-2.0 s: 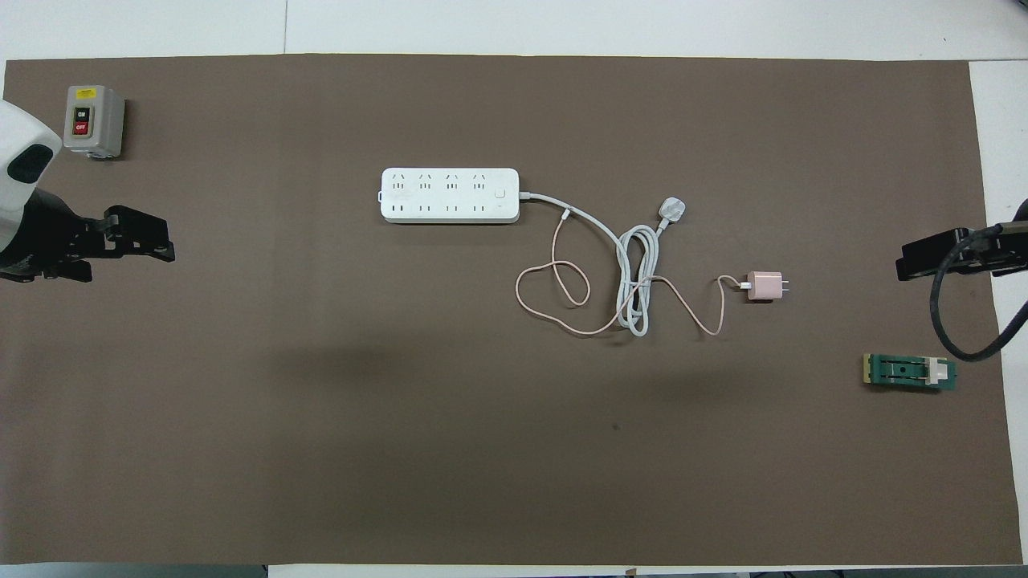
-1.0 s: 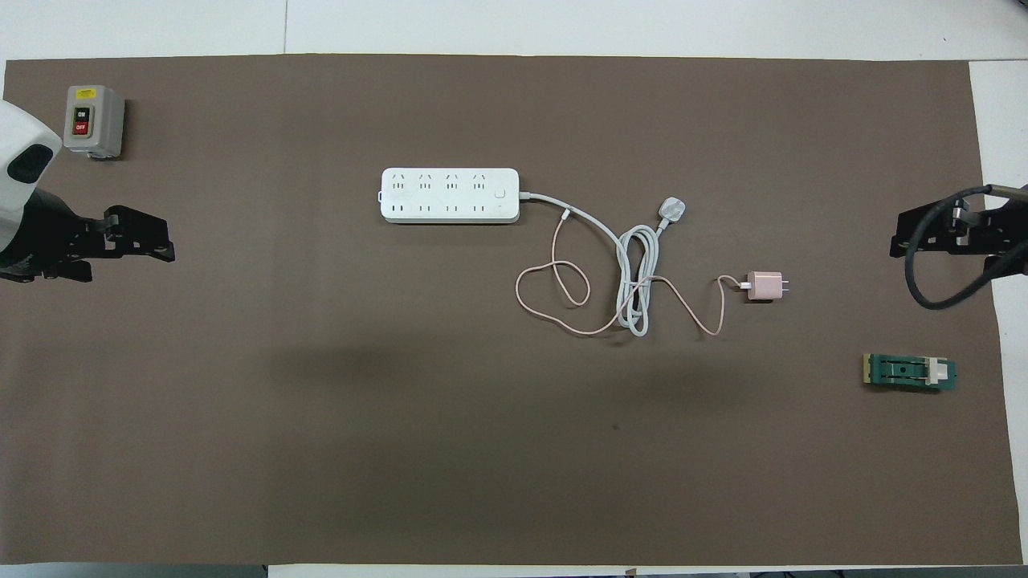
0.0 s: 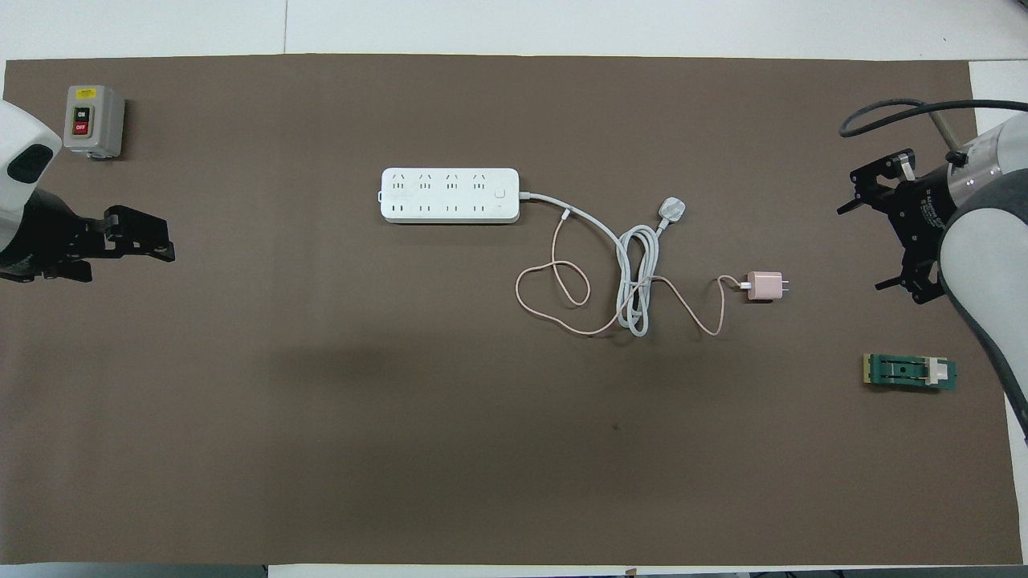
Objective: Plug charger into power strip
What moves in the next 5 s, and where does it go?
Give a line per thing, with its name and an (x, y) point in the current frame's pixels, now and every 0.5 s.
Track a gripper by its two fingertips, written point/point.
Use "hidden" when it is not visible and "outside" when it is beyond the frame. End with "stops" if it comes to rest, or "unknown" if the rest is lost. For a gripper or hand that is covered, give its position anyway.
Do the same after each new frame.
robot's right gripper: (881, 280)/(845, 211) (861, 275)/(831, 204) (851, 276)/(832, 205) (805, 270)/(792, 207) (783, 292)/(775, 233) (776, 300)/(770, 242) (778, 306)/(770, 250) (775, 311)/(766, 255) (774, 314)/(765, 259) stops

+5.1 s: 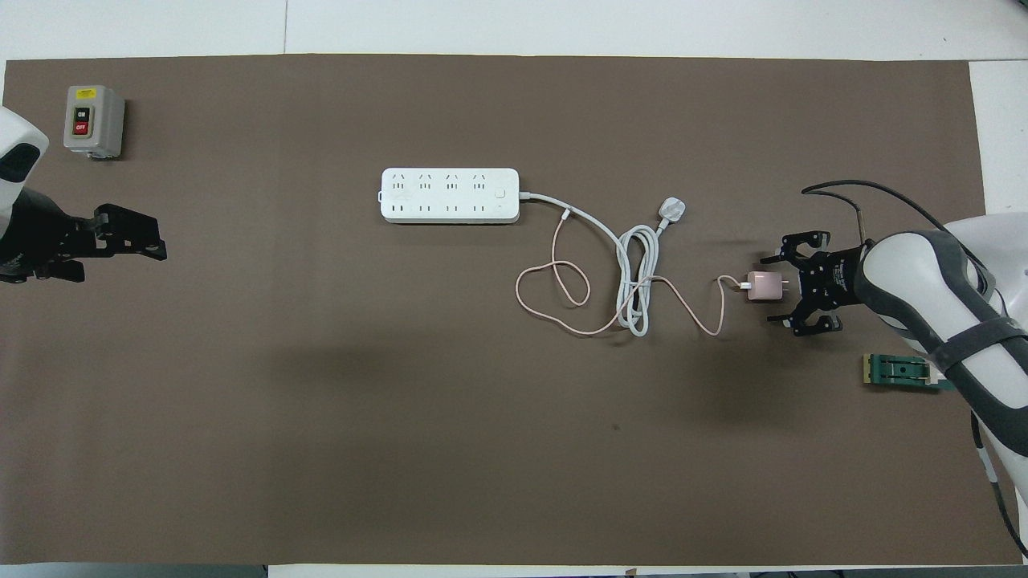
pink charger with cable: (765, 286) (765, 286) (765, 282) (767, 270) (756, 256) (713, 224) (645, 203) (548, 216) (503, 217) (468, 220) (473, 216)
robot's left gripper: (157, 250)/(80, 271) (195, 235)/(139, 261) (234, 220)/(205, 257) (278, 218)/(260, 255) (285, 212)/(285, 245) (290, 206)/(308, 234) (333, 227)/(353, 232) (367, 220)/(387, 228) (394, 210)/(409, 230) (440, 221)/(450, 241) (432, 203)/(439, 225)
robot's right gripper: (769, 315)/(763, 263) (765, 311)/(760, 267) (762, 300)/(760, 271) (768, 281)/(766, 253) (764, 275)/(763, 246) (712, 239)/(710, 207) (647, 220)/(644, 184) (550, 234)/(546, 197) (505, 236)/(502, 201) (470, 238)/(466, 203) (476, 233)/(473, 198)

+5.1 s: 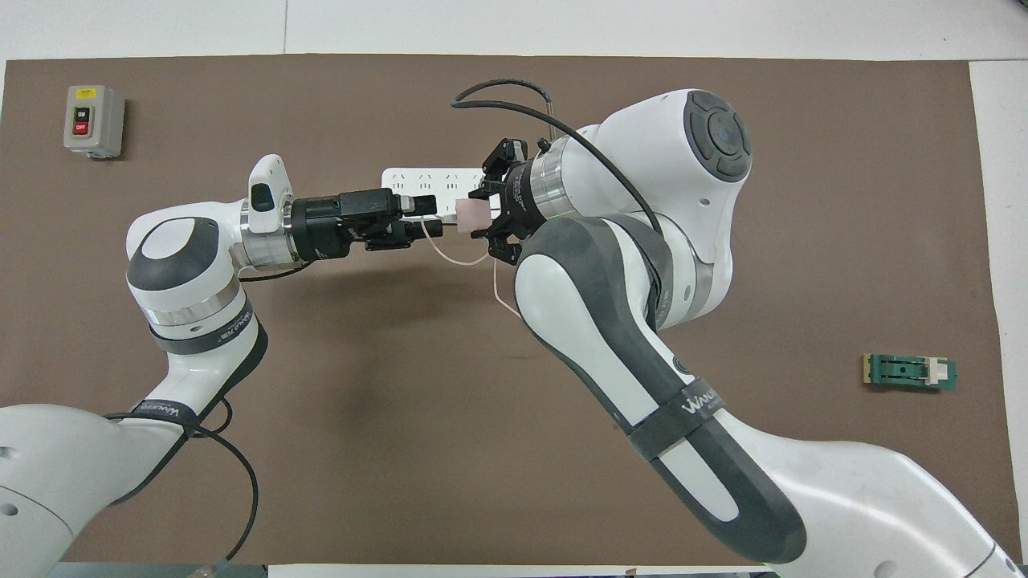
pink charger with cable: (474, 215) (478, 217) (475, 219) (471, 223) (471, 223) (471, 223) (471, 223) (468, 226) (441, 226) (403, 210) (383, 188)
robot's left gripper: (434, 202)/(440, 224) (462, 203)/(463, 224) (465, 205)/(465, 221) (466, 205)/(467, 221) (466, 217)/(468, 227) (466, 218)/(467, 226) (466, 219)/(468, 226) (464, 220)/(465, 227) (438, 236)/(431, 235) (390, 227)/(378, 213) (377, 192)/(369, 171)
robot's right gripper: (478, 233)/(476, 198) (484, 235)/(482, 201) (479, 238)/(478, 204) (475, 242)/(473, 207) (474, 241)/(472, 207) (473, 241)/(472, 207) (474, 243)/(472, 205) (476, 251)/(474, 194) (481, 246)/(479, 189) (533, 233)/(527, 173) (663, 218)/(641, 154)

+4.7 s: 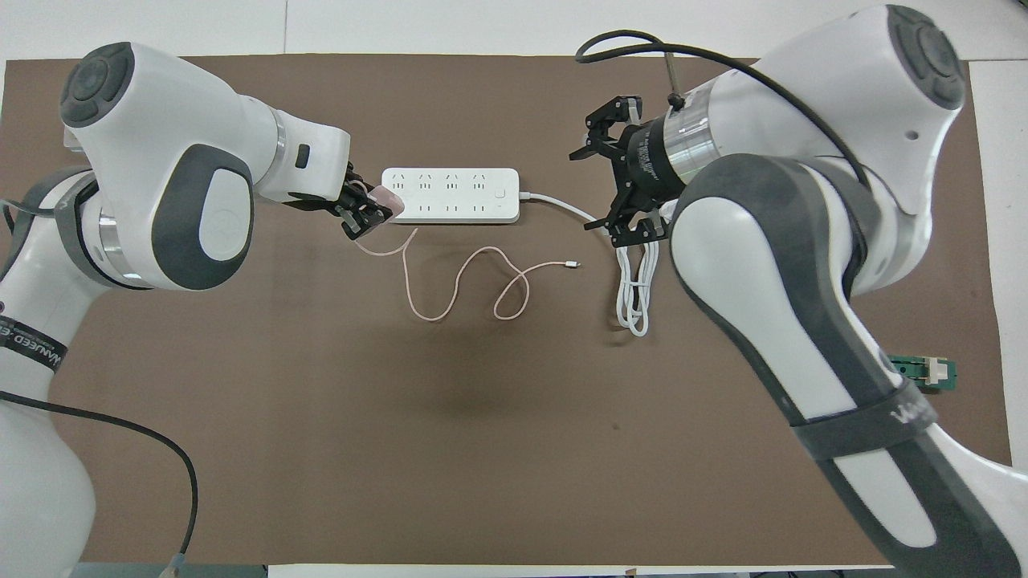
robot's left gripper: (384, 214)/(374, 197) (376, 188)/(369, 166) (367, 210)/(363, 189) (369, 212)/(365, 191) (372, 213)/(368, 193) (374, 208)/(371, 189) (378, 195)/(374, 175) (389, 199)/(386, 180) (390, 203)/(387, 183) stops
robot's right gripper: (587, 223)/(574, 160) (728, 222)/(696, 161) (873, 231)/(814, 188) (957, 218)/(876, 206) (957, 225)/(875, 223) (978, 222)/(892, 224) stops

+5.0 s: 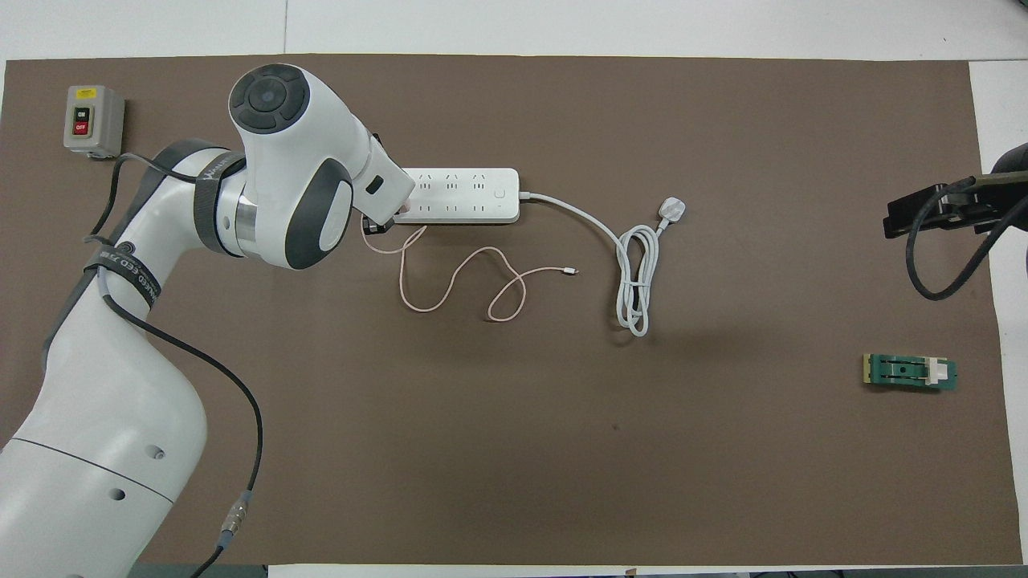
robot's left gripper: (392, 209)/(390, 190) (390, 212)/(389, 192) (390, 212)/(389, 192) (391, 213)/(392, 193) (390, 212)/(392, 193) (390, 211)/(392, 193) (389, 212)/(392, 192) (382, 231)/(390, 179) (396, 223)/(391, 168) (281, 223)/(258, 167) (188, 238)/(129, 205)

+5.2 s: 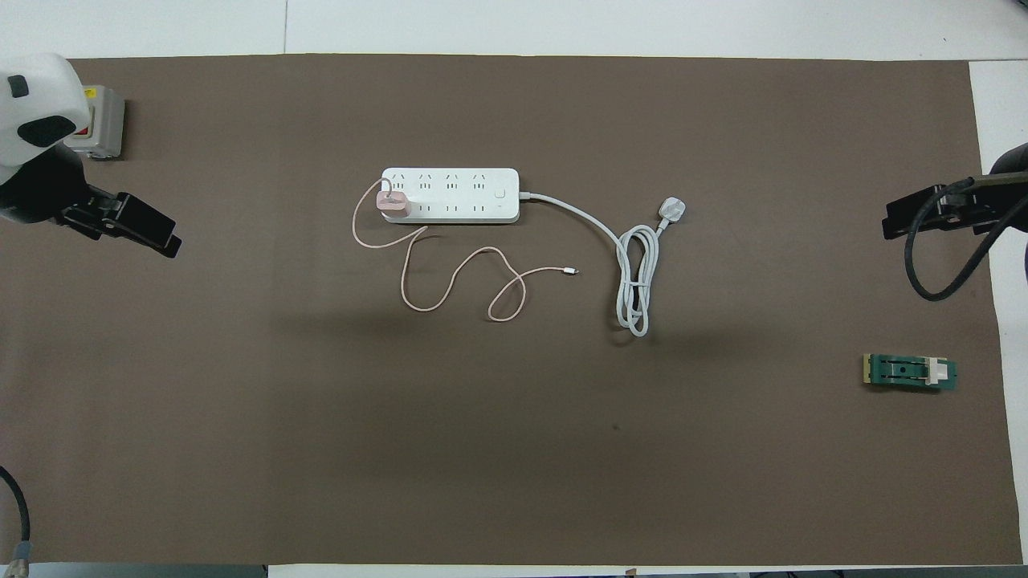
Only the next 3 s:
robot's left gripper: (170, 248)/(98, 232) (121, 248)/(34, 263) (94, 274)/(4, 293) (75, 294)/outside (92, 283)/(6, 304) (111, 283)/(26, 302) (109, 279)/(24, 298)

